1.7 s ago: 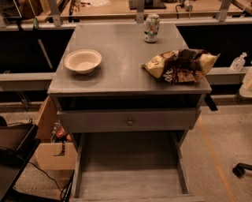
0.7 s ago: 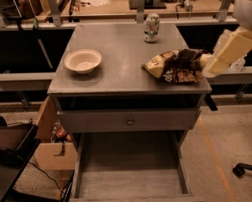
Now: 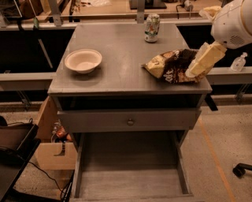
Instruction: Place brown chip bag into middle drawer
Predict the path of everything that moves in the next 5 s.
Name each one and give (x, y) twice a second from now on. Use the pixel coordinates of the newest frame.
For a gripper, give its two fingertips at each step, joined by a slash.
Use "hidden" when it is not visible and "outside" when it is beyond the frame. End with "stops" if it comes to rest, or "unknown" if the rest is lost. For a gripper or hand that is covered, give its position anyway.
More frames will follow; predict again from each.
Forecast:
brown chip bag: (181, 66) (181, 66) (181, 66) (178, 66) (175, 66) stops
robot gripper: (189, 75)/(201, 13) (190, 81)/(201, 28) (181, 81)/(192, 38) (169, 78)/(178, 46) (167, 73)/(173, 54) (167, 71)/(172, 56) stops

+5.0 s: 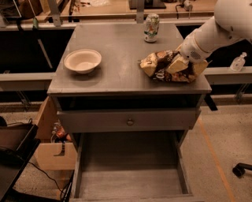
brown chip bag: (174, 66) (178, 62) (190, 47) (205, 28) (216, 25) (223, 34) (230, 50) (230, 57) (232, 79) (223, 118) (214, 157)
robot gripper: (167, 71)/(172, 56) (171, 64)/(175, 50) (181, 49)/(185, 34) (195, 30)/(199, 14) (207, 28)/(210, 10) (215, 36)/(219, 18) (223, 48)/(227, 31) (224, 56)/(228, 39) (228, 77)/(232, 62) (217, 117)/(223, 103) (207, 157)/(214, 144)

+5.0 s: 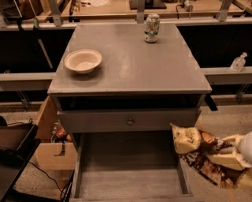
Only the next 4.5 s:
brown chip bag: (214, 157) (196, 165) (182, 166) (171, 166) (166, 171) (163, 170) (152, 165) (153, 165) (152, 168) (152, 171)
robot gripper: (207, 157)/(214, 144) (191, 164)/(196, 153) (177, 165)/(181, 154) (167, 164)/(170, 155) (161, 168)/(165, 159) (158, 167)/(161, 158) (148, 162)/(151, 154) (148, 162)/(151, 154) (146, 165)/(151, 155) (145, 167)/(150, 155)

